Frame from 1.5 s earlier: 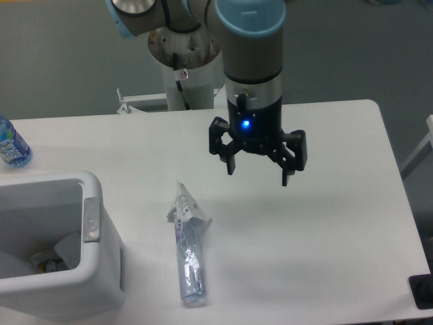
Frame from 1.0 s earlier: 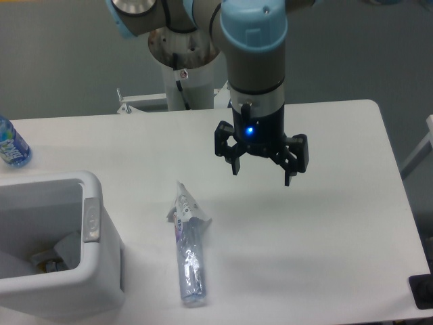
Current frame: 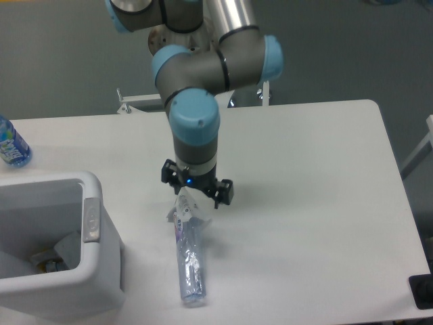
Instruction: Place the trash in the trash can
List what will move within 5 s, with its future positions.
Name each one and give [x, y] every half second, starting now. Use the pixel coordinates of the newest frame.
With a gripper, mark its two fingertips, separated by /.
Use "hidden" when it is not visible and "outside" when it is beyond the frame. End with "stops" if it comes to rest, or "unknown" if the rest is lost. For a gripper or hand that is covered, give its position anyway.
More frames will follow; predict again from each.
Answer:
white crumpled wrapper: [187, 208] [191, 211] [194, 215] [202, 204] [198, 205] [126, 214] [26, 220] [36, 237] [56, 256] stops
gripper: [216, 204]/[181, 191] [203, 215]/[175, 206] [191, 206]/[191, 206] [202, 187]/[202, 187] [207, 189]/[207, 189] [152, 202]/[152, 202] [33, 202]/[33, 202] [54, 217]/outside [125, 225]/[61, 207] [225, 251]/[169, 254] [232, 280]/[186, 276]

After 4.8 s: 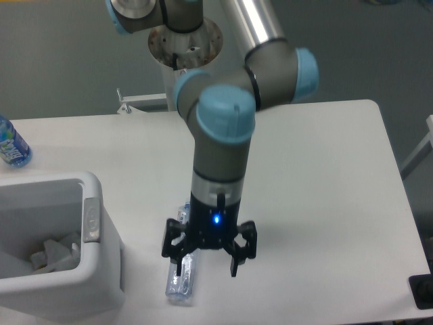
clear empty plastic bottle: [185, 253] [185, 253] [185, 253] [185, 253] [184, 253] [185, 253] [196, 250] [196, 250] [195, 249] [131, 241] [30, 231]
gripper: [235, 272]/[184, 273] [227, 282]/[184, 276] [209, 280]/[170, 274] [204, 290]/[166, 284] [196, 290]/[168, 286] [196, 290]/[170, 286] [220, 289]/[192, 287] [229, 285]/[200, 283] [239, 287]/[198, 290] [168, 254]/[117, 255] [38, 248]/outside

